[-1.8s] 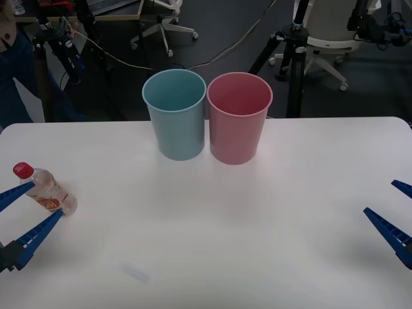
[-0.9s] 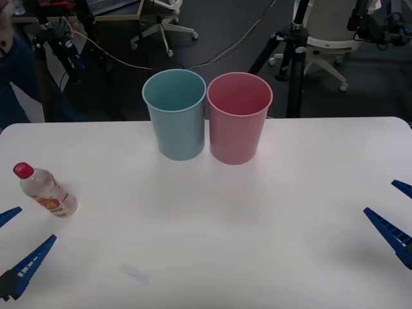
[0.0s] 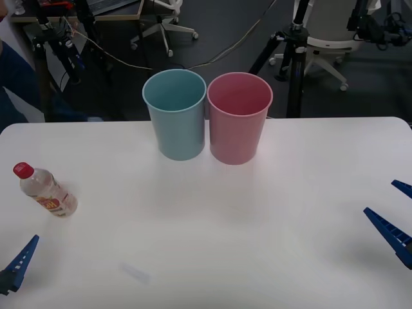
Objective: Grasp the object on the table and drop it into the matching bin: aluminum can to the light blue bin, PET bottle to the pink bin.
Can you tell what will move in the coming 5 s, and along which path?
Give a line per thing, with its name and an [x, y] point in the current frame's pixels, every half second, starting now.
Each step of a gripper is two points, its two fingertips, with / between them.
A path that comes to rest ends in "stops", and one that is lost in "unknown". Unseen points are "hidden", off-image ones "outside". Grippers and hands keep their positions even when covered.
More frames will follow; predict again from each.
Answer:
clear plastic bottle with red cap: [48, 191] [48, 191] [48, 191] [48, 191] [47, 190] [49, 185] [49, 183] [51, 189] [61, 189] [84, 168] [114, 135]
left gripper: [0, 220]/[37, 236] [15, 204]/[55, 218] [25, 191]/[64, 204] [30, 178]/[70, 190] [36, 171]/[70, 178] [43, 171]/[66, 175] [45, 171]/[64, 176] [49, 177]/[67, 182] [64, 178]/[80, 186] [90, 157]/[105, 168] [121, 124]/[135, 137]

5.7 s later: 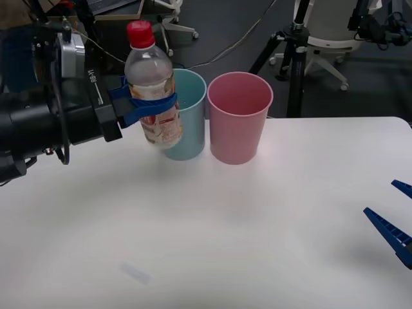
clear plastic bottle with red cap: [153, 90] [186, 53] [222, 32] [243, 35] [249, 41] [245, 102] [233, 126] [230, 123] [230, 123] [230, 119] [230, 117]
left gripper: [163, 80]/[176, 95] [195, 45]/[208, 57] [231, 23]/[243, 33] [250, 25]/[262, 35] [257, 29]/[269, 39] [249, 23]/[279, 40] [246, 20]/[283, 40] [246, 19]/[284, 40] [235, 16]/[272, 37] [212, 19]/[245, 40] [176, 26]/[204, 50]

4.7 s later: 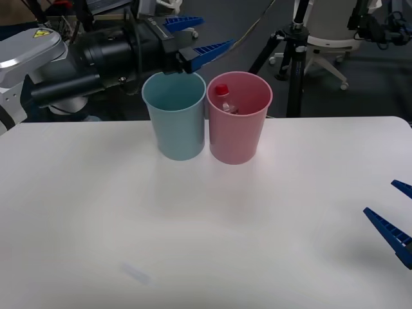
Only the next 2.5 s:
left gripper: [203, 20]/[235, 42] [162, 30]/[189, 55] [124, 51]/[148, 76] [88, 80]/[114, 109] [57, 129]/[89, 153] [55, 173]/[89, 201]

